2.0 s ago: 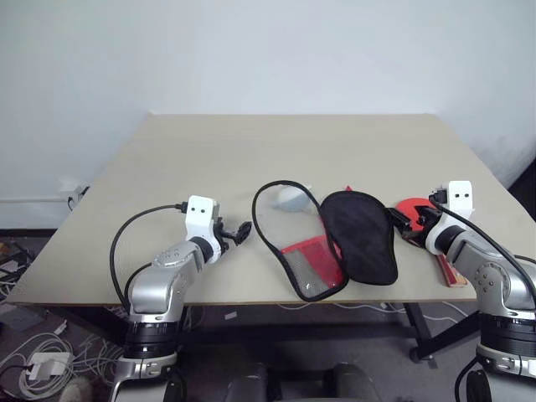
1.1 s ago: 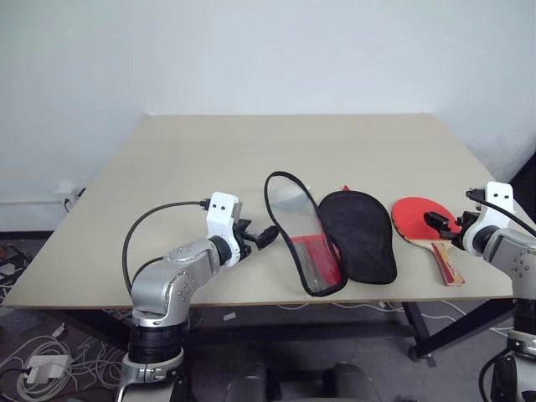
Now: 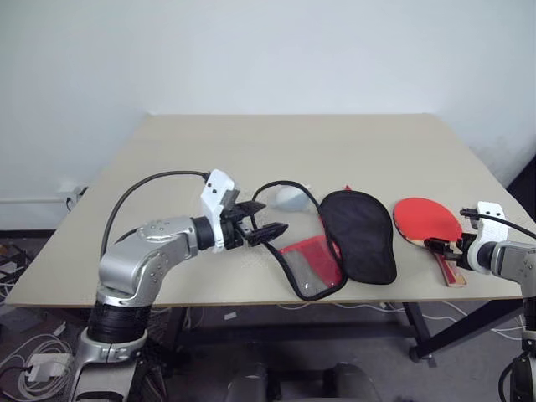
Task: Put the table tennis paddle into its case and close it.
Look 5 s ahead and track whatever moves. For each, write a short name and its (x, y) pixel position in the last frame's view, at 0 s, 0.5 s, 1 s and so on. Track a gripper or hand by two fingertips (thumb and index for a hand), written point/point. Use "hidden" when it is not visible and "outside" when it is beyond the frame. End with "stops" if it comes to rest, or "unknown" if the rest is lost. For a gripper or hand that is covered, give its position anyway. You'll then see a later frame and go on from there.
red table tennis paddle: (428, 232) (428, 232) (425, 229) (384, 199) (363, 213) (357, 218) (350, 224) (351, 226) stops
left gripper: (288, 225)/(265, 205) (291, 227)/(270, 207) (293, 229)/(272, 209) (290, 223)/(269, 204) (293, 220)/(271, 203) (292, 220)/(271, 203) (292, 221)/(271, 203) (293, 222)/(272, 204) (293, 222)/(272, 204) (267, 215)/(246, 198) (231, 226)/(222, 217)
right gripper: (425, 243)/(452, 243) (425, 254)/(447, 253) (428, 250)/(437, 248) (389, 220)/(395, 217) (365, 225)/(372, 227) (358, 234)/(365, 234) (351, 239)/(358, 240) (353, 245)/(359, 244) (352, 245)/(367, 243) (356, 197)/(382, 199) (360, 188)/(388, 188)

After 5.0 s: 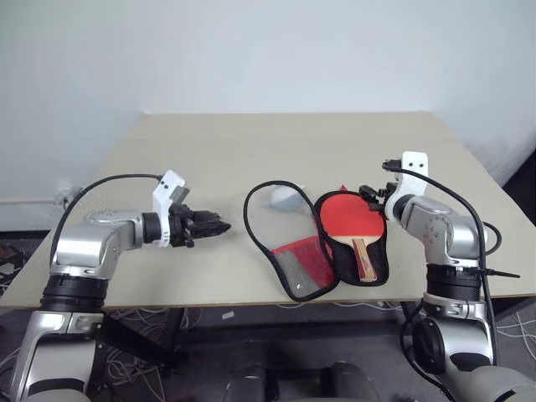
red and black paddle case: (317, 240) (333, 234) (348, 229) (354, 237) stops
left gripper: (231, 226)/(222, 217) (280, 215)/(272, 210) (329, 203)/(322, 202) (343, 213)/(336, 212) (340, 223)/(330, 224) (348, 242)/(328, 249) (343, 239)/(324, 249) (352, 238)/(332, 249) (350, 241)/(338, 247) (345, 250)/(339, 253) (333, 253)/(330, 256)
right gripper: (360, 188)/(388, 188) (378, 160)/(407, 165) (395, 132)/(426, 142) (414, 125)/(443, 140) (389, 146)/(418, 156) (383, 149)/(411, 159) (384, 154)/(412, 164) (369, 206)/(394, 206) (375, 206)/(399, 206) (380, 202)/(405, 203) (382, 199)/(407, 201)

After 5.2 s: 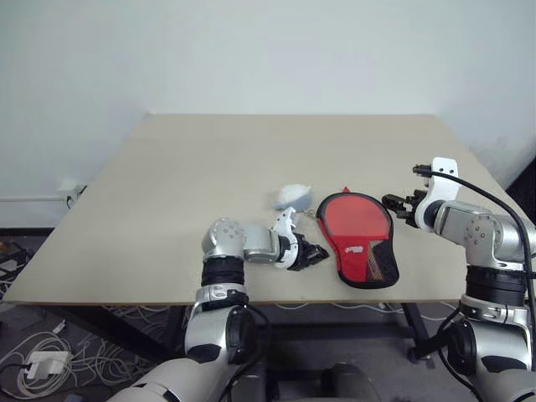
red table tennis paddle: (358, 229) (363, 231) (367, 233) (367, 233) (368, 235) (371, 248) (370, 259) (363, 260) stops
red and black paddle case: (358, 239) (363, 240) (367, 241) (368, 241) (369, 244) (372, 258) (370, 270) (362, 271) stops
blue and white plush zipper charm: (294, 198) (298, 198) (302, 199) (303, 199) (304, 201) (310, 209) stops
left gripper: (328, 254)/(325, 256) (342, 246)/(332, 255) (353, 242)/(336, 257) (363, 255)/(346, 265) (356, 264)/(351, 268) (357, 281)/(352, 283) (353, 294)/(348, 297) (339, 290)/(333, 293) (318, 272)/(312, 272) (312, 221)/(303, 224) (315, 199)/(304, 203)
right gripper: (383, 199)/(407, 200) (383, 199)/(407, 200) (383, 199)/(407, 200) (382, 200)/(406, 201) (383, 198)/(407, 199) (380, 198)/(404, 199) (377, 198)/(401, 200) (374, 198)/(398, 199) (367, 200)/(391, 200) (358, 215)/(377, 212) (352, 225)/(368, 220)

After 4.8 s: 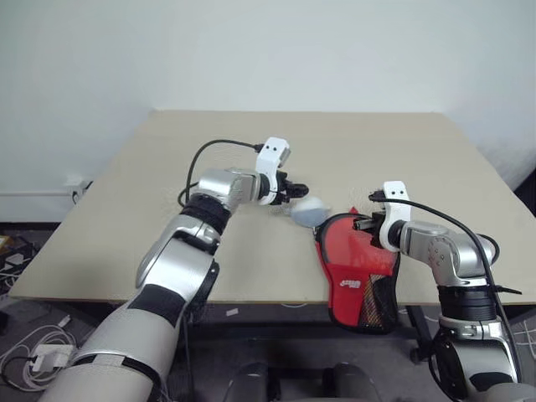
blue and white plush zipper charm: (309, 212) (316, 215) (319, 214) (319, 208) (323, 196) (335, 187) (343, 190) (351, 192) (356, 199) (361, 206) (366, 210)
white handheld controller: hidden hidden hidden hidden hidden (8, 118) (15, 138) (22, 159) (23, 173) hidden hidden
left gripper: (308, 190)/(298, 194) (325, 214)/(312, 215) (333, 215)/(322, 217) (326, 209)/(322, 219) (331, 197)/(329, 210) (342, 189)/(343, 205) (350, 192)/(347, 208) (357, 194)/(352, 212) (362, 203)/(352, 222) (370, 214)/(359, 224) (376, 219)/(364, 229)
right gripper: (353, 224)/(368, 219) (351, 227)/(368, 222) (350, 231)/(368, 225) (348, 244)/(364, 235) (345, 250)/(362, 240) (342, 254)/(358, 243) (342, 252)/(359, 242) (342, 251)/(359, 241) (343, 248)/(358, 237) (350, 240)/(353, 221) (361, 251)/(347, 228)
human hand: outside outside outside outside outside (1, 102)/(37, 132) (9, 121)/(49, 153) (16, 141)/(61, 174) (16, 157)/(57, 190) (3, 173)/(21, 196) (0, 184)/(7, 200)

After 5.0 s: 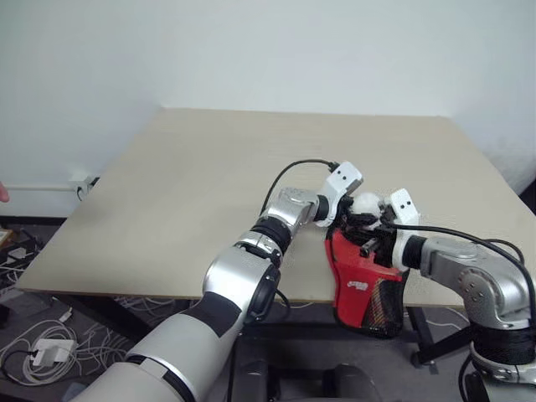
blue and white plush zipper charm: (366, 210) (361, 226) (353, 232) (357, 228) (357, 228) (356, 228) (357, 228) (358, 227) (356, 221) (353, 211) (353, 202)
left gripper: (376, 219)/(364, 229) (368, 232)/(358, 239) (357, 240)/(345, 221) (344, 224)/(338, 202) (349, 274)/(353, 243) (363, 280)/(357, 248) (374, 284)/(362, 252) (380, 285)/(365, 253) (380, 283)/(365, 252) (380, 277)/(363, 248) (379, 272)/(362, 245)
right gripper: (361, 251)/(347, 228) (337, 229)/(340, 224) (348, 195)/(352, 191) (345, 200)/(358, 191) (351, 197)/(367, 192) (352, 199)/(368, 194) (352, 205)/(367, 201) (349, 211)/(360, 208) (345, 209)/(353, 208) (345, 202)/(353, 205) (348, 195)/(356, 201)

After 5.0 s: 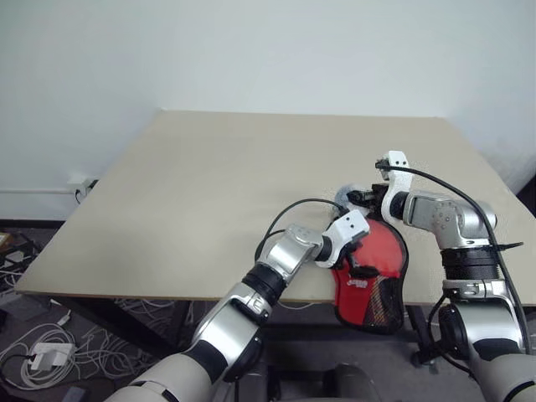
red table tennis paddle: (368, 260) (367, 259) (366, 258) (366, 257) (370, 258) (372, 260) (377, 261) (381, 264) stops
red and black paddle case: (368, 271) (367, 270) (366, 269) (366, 268) (369, 270) (372, 271) (377, 273) stops
blue and white plush zipper charm: (353, 202) (354, 200) (362, 199) (388, 205) (427, 218) (445, 259) (455, 288) (475, 343) (464, 366) (439, 314) (431, 329)
left gripper: (379, 272)/(362, 245) (378, 269)/(358, 242) (376, 266)/(355, 240) (374, 264)/(353, 239) (374, 262)/(353, 237) (375, 263)/(354, 238) (377, 264)/(356, 239) (376, 262)/(355, 238) (375, 262)/(354, 238) (374, 260)/(353, 236) (356, 249)/(335, 227)
right gripper: (348, 195)/(356, 201) (348, 193)/(356, 200) (355, 191)/(362, 199) (383, 195)/(389, 204) (424, 209)/(430, 216) (437, 252)/(445, 256) (446, 286)/(458, 273) (472, 347)/(477, 325) (465, 375)/(463, 349) (440, 323)/(437, 289) (421, 264)/(428, 232)

